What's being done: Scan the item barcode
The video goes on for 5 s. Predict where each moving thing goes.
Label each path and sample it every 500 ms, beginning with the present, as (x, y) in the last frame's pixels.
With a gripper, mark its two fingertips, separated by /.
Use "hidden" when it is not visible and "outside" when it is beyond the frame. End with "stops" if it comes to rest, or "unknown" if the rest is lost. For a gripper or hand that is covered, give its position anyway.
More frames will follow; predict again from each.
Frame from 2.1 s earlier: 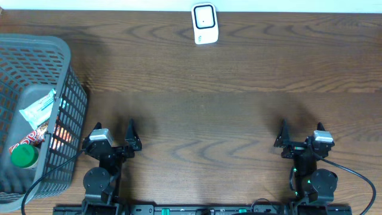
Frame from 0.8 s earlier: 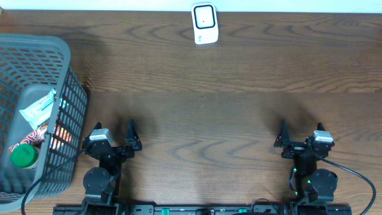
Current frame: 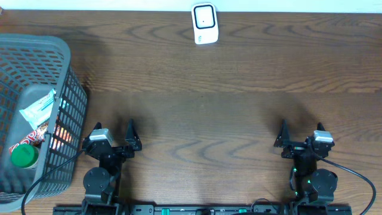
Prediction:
robot's left gripper: (100, 122)/(131, 120) (100, 122)/(131, 120) (103, 121)/(134, 121) (129, 114)/(158, 127) (137, 101)/(166, 120) (98, 81)/(138, 87) (8, 98)/(41, 69) outside (10, 159)/(23, 127) (19, 166)/(30, 137) (28, 169)/(39, 141)

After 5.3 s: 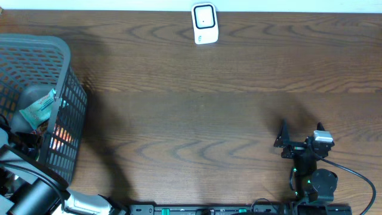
green-lidded jar: hidden hidden hidden (164, 96) hidden (204, 115) stops
robot's left gripper: (31, 164)/(38, 146) (7, 145)/(14, 123) (55, 90)/(63, 71) (157, 100)/(176, 88) (194, 124)/(204, 108) (201, 129)/(215, 104) (152, 86)/(182, 68) (4, 131)/(21, 94) (22, 135)/(45, 110) (40, 145)/(63, 126) (43, 140)/(67, 122)

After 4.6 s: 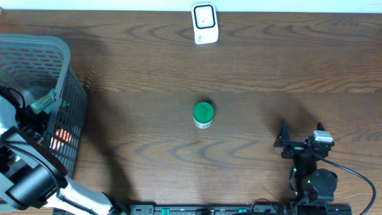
small orange packet: (61, 137) (61, 137) (64, 139) (61, 135) (49, 102) (124, 68) (233, 93) (242, 118) stops
robot's left gripper: (41, 146)/(64, 126) (46, 136)/(71, 120) (51, 140)/(76, 124) (60, 138)/(73, 129) (18, 95)/(33, 84) (131, 51)/(148, 49) (239, 87)/(256, 93) (235, 116)/(260, 115) (220, 49)/(256, 55) (1, 97)/(30, 61) (22, 145)/(24, 109)

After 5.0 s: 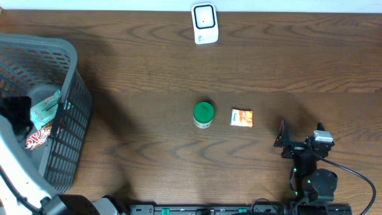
red candy bar: (36, 140) (36, 140) (36, 140) (40, 138) (37, 128) (65, 117) (117, 108) (156, 114) (173, 124) stops
robot's left gripper: (22, 145)/(24, 109) (40, 146)/(38, 115) (43, 153)/(40, 125) (39, 154)/(36, 132) (40, 145)/(40, 140) (9, 91)/(9, 84) (108, 95)/(111, 90) (158, 112)/(163, 109) (165, 122)/(188, 115) (70, 68)/(104, 53) outside/(6, 88)

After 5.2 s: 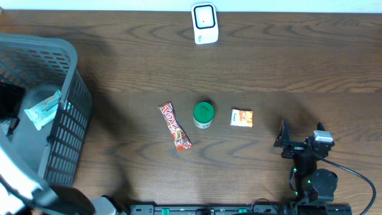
light teal wipes pack: (45, 109) (45, 109) (45, 109) (45, 109) (55, 108) (51, 86) (104, 104) hidden (141, 104) (150, 109) (157, 116)
robot's left gripper: (8, 121)/(18, 91) (28, 125)/(37, 98) (19, 125)/(30, 97) (30, 127)/(43, 103) (45, 107)/(46, 106) (15, 86)/(15, 85) (101, 106)/(102, 105) (114, 97)/(115, 97) (131, 101)/(132, 101) (142, 105)/(144, 106) (157, 109)/(174, 116)

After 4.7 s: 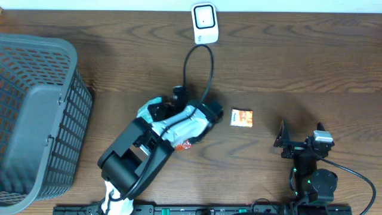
light teal wipes pack: (154, 111) (158, 120) stops
robot's left gripper: (151, 106)/(159, 109) (165, 106)/(185, 111) (146, 99)/(180, 97) outside outside outside/(11, 27) outside outside outside outside outside
robot's right gripper: (286, 119)/(318, 123) (286, 119)/(317, 123) (286, 119)/(317, 123) (283, 119)/(313, 122) (259, 133)/(280, 141) (256, 97)/(278, 107) (223, 98)/(251, 106) (197, 93)/(228, 96) (190, 105)/(219, 106) (190, 114)/(217, 113) (193, 115)/(211, 114)

